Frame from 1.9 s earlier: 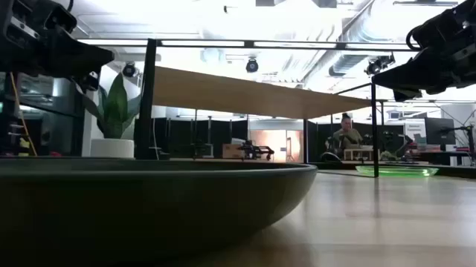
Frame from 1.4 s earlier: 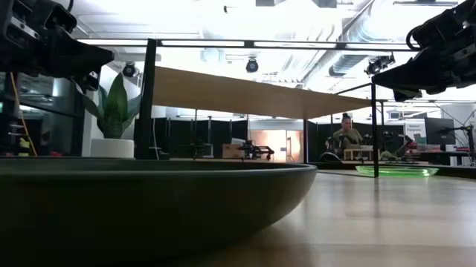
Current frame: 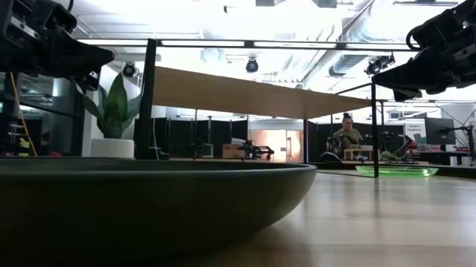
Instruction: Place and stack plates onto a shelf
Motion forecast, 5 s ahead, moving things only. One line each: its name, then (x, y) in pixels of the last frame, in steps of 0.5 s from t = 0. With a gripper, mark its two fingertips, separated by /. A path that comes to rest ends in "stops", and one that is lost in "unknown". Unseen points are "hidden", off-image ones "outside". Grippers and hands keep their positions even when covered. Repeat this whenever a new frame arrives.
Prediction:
robot's right gripper: (374, 80)/(374, 80) (374, 81)/(374, 81) (374, 80)/(374, 80) (374, 80)/(374, 80) (374, 80)/(374, 80) (374, 80)/(374, 80) (374, 80)/(374, 80) (374, 80)/(374, 80) outside outside outside

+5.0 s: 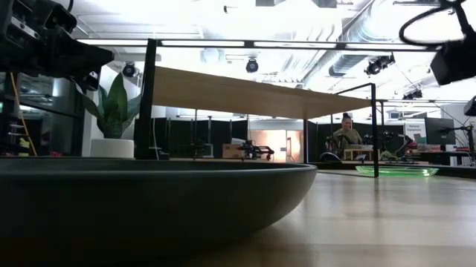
black plate: hidden hidden hidden hidden hidden (288, 77) (296, 81) (301, 84) stops
robot's right gripper: outside outside outside (475, 67)/(475, 67) (312, 53)/(312, 53) (319, 88)/(319, 88) (323, 92)/(323, 92) (314, 77)/(322, 80) (270, 65)/(270, 65) (234, 63)/(234, 63) (247, 81)/(247, 81)

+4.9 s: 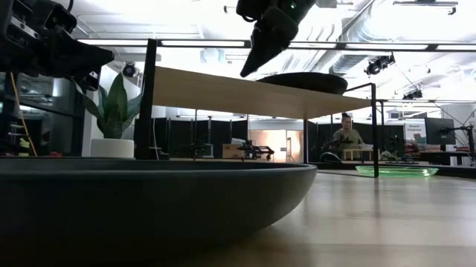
robot's right gripper: (244, 78)/(244, 78) (250, 86)/(250, 86) (253, 35)/(253, 35) (327, 10)/(327, 10) (338, 25)/(338, 25) (323, 10)/(323, 10) (316, 18)/(316, 18) (382, 67)/(382, 67) (413, 116)/(413, 116) (421, 152)/(431, 152) (426, 159)/(445, 159)

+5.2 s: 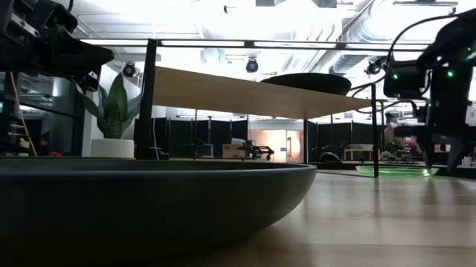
translucent green plate: (396, 171) (388, 171) (384, 171) (378, 171) (369, 170) (366, 170) (362, 170) (359, 170) (356, 169) (347, 165) (344, 170)
robot's right gripper: (432, 171)/(450, 172) (420, 174)/(437, 176) (409, 170)/(425, 174) (414, 174)/(416, 174) (395, 154)/(395, 154) (392, 152)/(392, 152) (392, 160)/(402, 163) (384, 168)/(398, 173) (387, 172)/(387, 173) (377, 152)/(377, 152) (382, 152)/(382, 152)

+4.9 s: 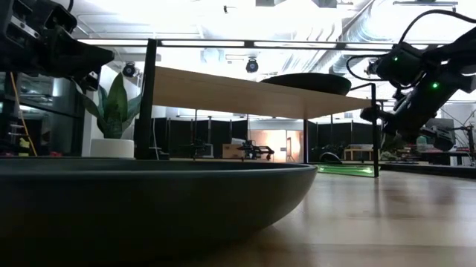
translucent green plate: (344, 170) (344, 170) (344, 170) (344, 170) (344, 170) (344, 170) (344, 165) (340, 162) (335, 159) (336, 149) (338, 138)
robot's right gripper: (382, 150)/(382, 150) (378, 154)/(388, 158) (373, 153)/(389, 160) (368, 152)/(383, 159) (372, 155)/(388, 162) (371, 168)/(387, 174) (376, 175)/(381, 176) (369, 162)/(369, 162) (358, 146)/(358, 146) (348, 148)/(348, 148) (347, 131)/(347, 131)

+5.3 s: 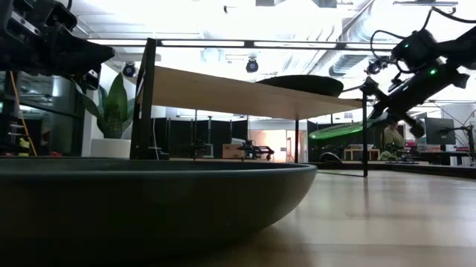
translucent green plate: (340, 131) (343, 91) (319, 60) (269, 43) (227, 57) (217, 70) (211, 73) hidden hidden hidden hidden
robot's left gripper: (111, 53)/(111, 53) (111, 53)/(111, 53) (111, 53)/(111, 53) (113, 50)/(113, 50) (113, 50)/(113, 50) (113, 50)/(113, 50) (114, 51)/(114, 50) (114, 51)/(114, 51) (114, 52)/(114, 52) (114, 47)/(114, 47) (61, 68)/(45, 53)
robot's right gripper: (364, 126)/(364, 126) (374, 95)/(374, 95) (340, 58)/(340, 58) (288, 44)/(288, 44) (243, 62)/(243, 62) (239, 64)/(239, 64) (231, 71)/(231, 71) (229, 67)/(235, 75) (258, 42)/(262, 49) (277, 13)/(278, 17) (279, 17)/(280, 20)

